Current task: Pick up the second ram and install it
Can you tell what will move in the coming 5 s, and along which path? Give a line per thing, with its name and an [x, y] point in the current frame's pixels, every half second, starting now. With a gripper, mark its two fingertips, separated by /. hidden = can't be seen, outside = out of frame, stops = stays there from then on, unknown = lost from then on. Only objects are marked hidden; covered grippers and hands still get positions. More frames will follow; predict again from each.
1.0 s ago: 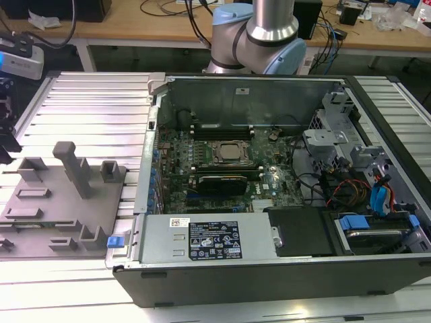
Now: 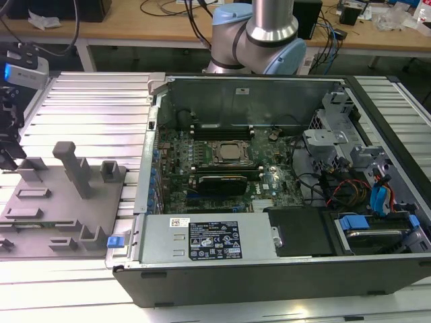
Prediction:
gripper: [18, 158]/[11, 168] [20, 160]/[13, 170] [22, 162]/[14, 172] [23, 164]/[16, 174] [24, 166]/[17, 176] [26, 169]/[19, 179] [27, 171]/[20, 181] [29, 173]/[22, 183] [30, 175]/[24, 185] [27, 185]/[21, 195] [25, 193]/[18, 203]

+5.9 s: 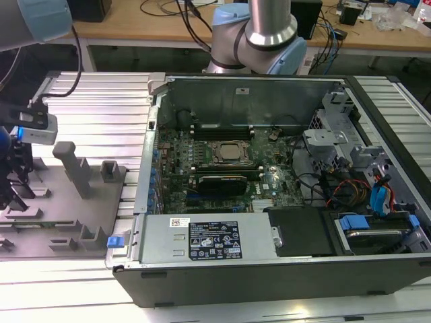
gripper: [27, 199]/[20, 209] [28, 201]/[22, 211] [30, 206]/[24, 217] [32, 209]/[26, 219] [33, 211]/[28, 221] [34, 212]/[29, 223] [35, 213]/[30, 224] [36, 215]/[31, 225] [38, 217]/[32, 227] [39, 219]/[34, 229] [40, 220]/[35, 230]

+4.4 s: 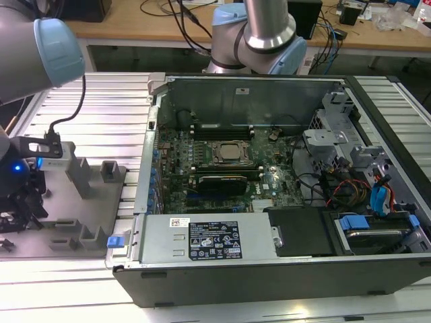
green RAM stick: [37, 227] [37, 226] [37, 226] [37, 225] [37, 225] [37, 225] [37, 225] [36, 224] [34, 221] [32, 218] [30, 215]
gripper: [39, 218]/[34, 229] [40, 220]/[35, 230] [38, 220]/[34, 230] [38, 220]/[33, 230] [36, 224]/[36, 226] [36, 224]/[36, 226] [37, 224]/[36, 226] [36, 224]/[36, 226] [34, 221]/[33, 223] [31, 218]/[31, 220] [29, 216]/[28, 217]

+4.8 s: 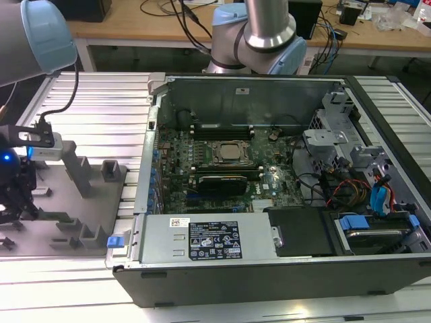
green RAM stick: [31, 216] [30, 214] [28, 212] [27, 209] [26, 207] [24, 204] [23, 201] [22, 198] [20, 194] [19, 191] [18, 189]
gripper: [30, 217]/[30, 219] [28, 214]/[27, 216] [27, 212]/[26, 214] [24, 209]/[23, 211] [22, 206]/[21, 208] [20, 203]/[19, 205] [18, 201]/[17, 202] [15, 198]/[14, 200] [13, 194]/[11, 196] [10, 190]/[9, 192] [7, 187]/[6, 189]

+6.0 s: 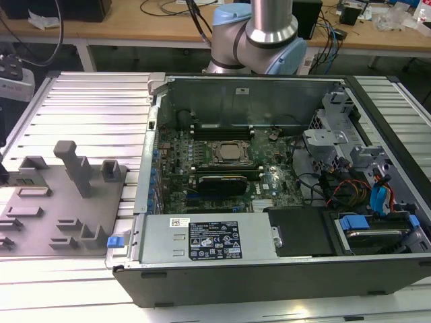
green RAM stick: [15, 180] [14, 176] [13, 173] [12, 169] [11, 166] [10, 163] [8, 155] [7, 150] [6, 145] [5, 139] [4, 132]
gripper: [2, 180]/[1, 181] outside outside outside outside outside outside outside outside outside outside

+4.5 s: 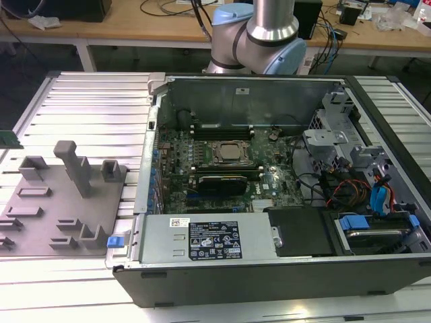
green RAM stick: [5, 139] [4, 132] [3, 125] [4, 121] [7, 119] [10, 117] [13, 115] [19, 114] [42, 114] [64, 114] [86, 114]
gripper: outside outside outside outside outside outside outside [18, 112]/[17, 113] [42, 112]/[42, 113] [70, 112]/[69, 113] [92, 112]/[92, 113]

